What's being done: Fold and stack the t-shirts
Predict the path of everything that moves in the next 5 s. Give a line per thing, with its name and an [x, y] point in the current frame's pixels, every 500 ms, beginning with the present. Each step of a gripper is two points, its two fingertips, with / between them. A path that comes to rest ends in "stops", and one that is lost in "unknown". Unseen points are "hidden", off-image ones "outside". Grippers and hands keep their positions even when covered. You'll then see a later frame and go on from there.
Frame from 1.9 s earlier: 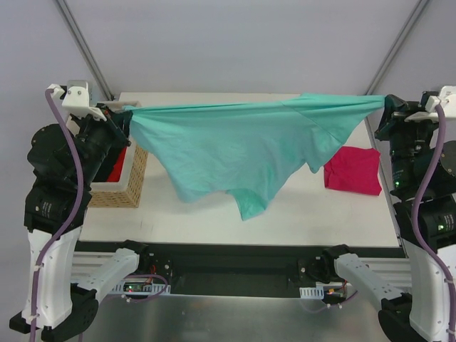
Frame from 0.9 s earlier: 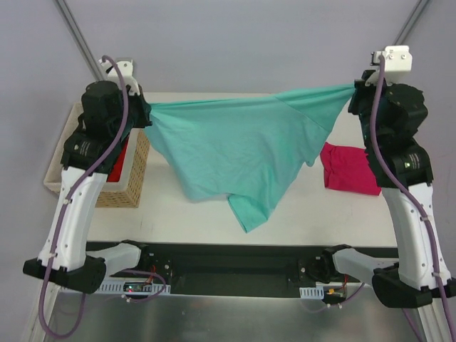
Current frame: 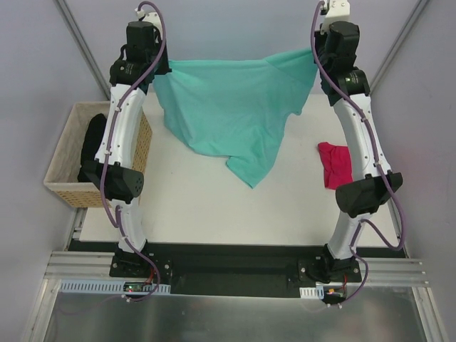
teal t-shirt: [236, 106] [237, 95] [234, 79] [239, 79] [241, 87] [239, 98] [238, 97] [242, 80] [240, 68] [238, 65] [237, 64]
robot's left gripper: [162, 62]/[163, 62] [165, 49]/[166, 49] [157, 34]/[158, 34] [160, 36]/[161, 36] [167, 48]/[168, 48] [167, 73]/[167, 73] [170, 67]/[171, 67] [155, 32]/[156, 32] [137, 10]/[137, 10] [128, 6]/[129, 6] [129, 9]/[130, 9]
robot's right gripper: [326, 43]/[326, 43] [330, 26]/[330, 26] [336, 13]/[336, 13] [343, 13]/[343, 13] [338, 26]/[338, 26] [325, 59]/[325, 59] [328, 54]/[328, 54] [357, 3]/[358, 3] outside outside outside

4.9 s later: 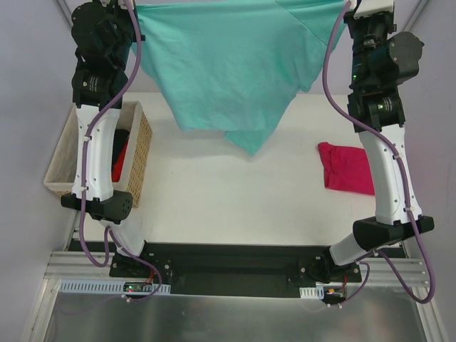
teal t-shirt: [237, 63] [237, 75] [244, 84] [244, 94] [246, 111] [242, 134] [244, 156] stops
robot's left gripper: [127, 7]/[128, 7] [141, 20]/[142, 20] [163, 38]/[164, 38] [167, 47]/[167, 47] [169, 91]/[170, 91] [161, 114]/[164, 114] [160, 128]/[162, 128] [173, 132]/[175, 132] [176, 132]/[178, 132] [176, 132]/[178, 132] [181, 141]/[183, 141]
robot's right gripper: outside outside [345, 16]/[345, 16] [341, 23]/[341, 23] [332, 62]/[332, 62] [329, 84]/[330, 84] [317, 100]/[337, 100] [314, 110]/[331, 112] [319, 142]/[327, 146] [323, 165]/[330, 170] [320, 151]/[326, 156]

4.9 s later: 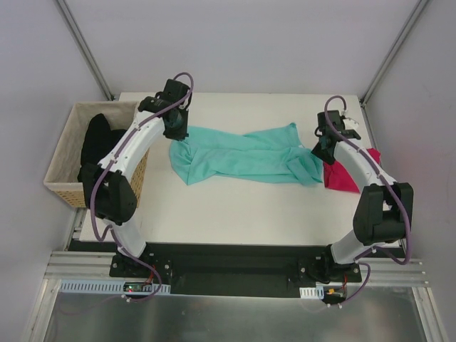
robot's left gripper: [179, 138]/[181, 139] [193, 149]/[195, 149] [199, 142]/[202, 142] [199, 146]/[202, 146] [197, 148]/[202, 148] [198, 150]/[203, 150] [201, 152]/[202, 152] [198, 147]/[198, 147] [191, 139]/[192, 139] [188, 139]/[188, 139] [187, 141]/[188, 141]
robot's right gripper: [319, 156]/[326, 160] [326, 139]/[334, 143] [333, 132]/[341, 137] [334, 129]/[341, 134] [334, 130]/[341, 134] [336, 124]/[343, 128] [337, 121]/[345, 125] [333, 135]/[341, 140] [329, 151]/[337, 156] [322, 167]/[329, 172] [309, 174]/[317, 178]

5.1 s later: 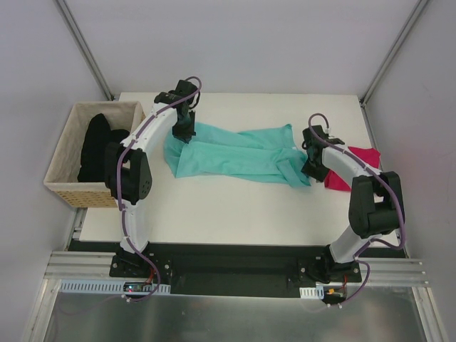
robot's right gripper: [309, 176]/[317, 180] [301, 181]/[307, 184] [287, 170]/[293, 172] [272, 170]/[277, 171] [274, 164]/[280, 165] [272, 164]/[280, 165] [267, 161]/[277, 161] [290, 153]/[300, 155] [265, 168]/[275, 168] [251, 173]/[260, 172] [254, 181]/[263, 179]

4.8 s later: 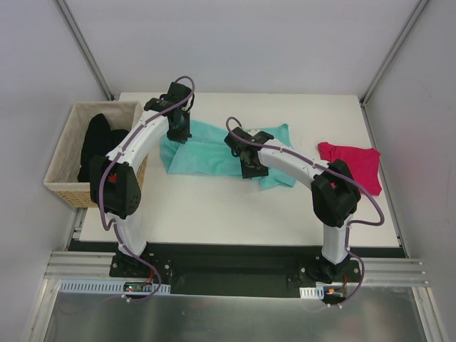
teal t-shirt: [230, 152] [230, 152] [230, 152] [230, 152] [230, 150] [232, 141] [237, 117] [243, 94] [246, 76] [245, 74] [246, 61]
robot's left gripper: [183, 141]/[184, 141] [183, 142]/[184, 142] [182, 144]/[183, 144] [182, 143]/[183, 143] [183, 134]/[184, 134] [177, 115]/[178, 115] [149, 73]/[150, 73] [136, 45]/[137, 45] [120, 16]/[121, 15] [133, 19]/[134, 19] [137, 23]/[138, 22]
robot's right gripper: [252, 177]/[261, 176] [256, 182]/[265, 180] [264, 177]/[273, 176] [271, 175]/[273, 175] [275, 168]/[275, 168] [304, 116]/[304, 116] [343, 76]/[343, 76] [360, 31]/[360, 31] outside [367, 1]/[367, 1] [370, 3]/[370, 3]

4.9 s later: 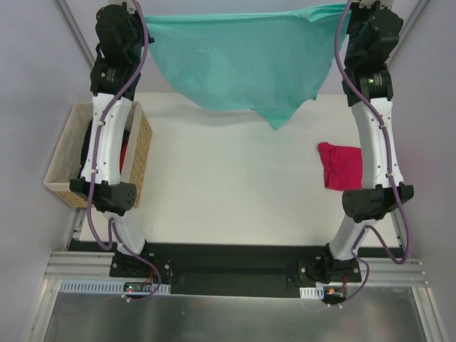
teal t-shirt: [246, 60] [245, 71] [244, 75] [242, 69] [239, 69] [237, 74] [236, 79] [237, 80] [236, 80] [235, 82] [231, 91]
robot's left gripper: [135, 19]/[136, 19] [139, 27]/[140, 27] [148, 29]/[149, 29] [143, 20]/[144, 20] [144, 24]/[144, 24] [146, 32]/[147, 32] [148, 39]/[149, 39] [151, 40]/[152, 40] [148, 24]/[149, 24] [153, 44]/[154, 44] [157, 62]/[158, 62]
robot's right gripper: [371, 1]/[371, 1] [367, 10]/[367, 10] [356, 14]/[356, 14] [357, 5]/[357, 5] [353, 7]/[353, 7] [340, 13]/[340, 13] [333, 20]/[333, 20] [333, 19]/[333, 19] [337, 2]/[337, 2] [327, 26]/[327, 26] [318, 57]/[318, 57]

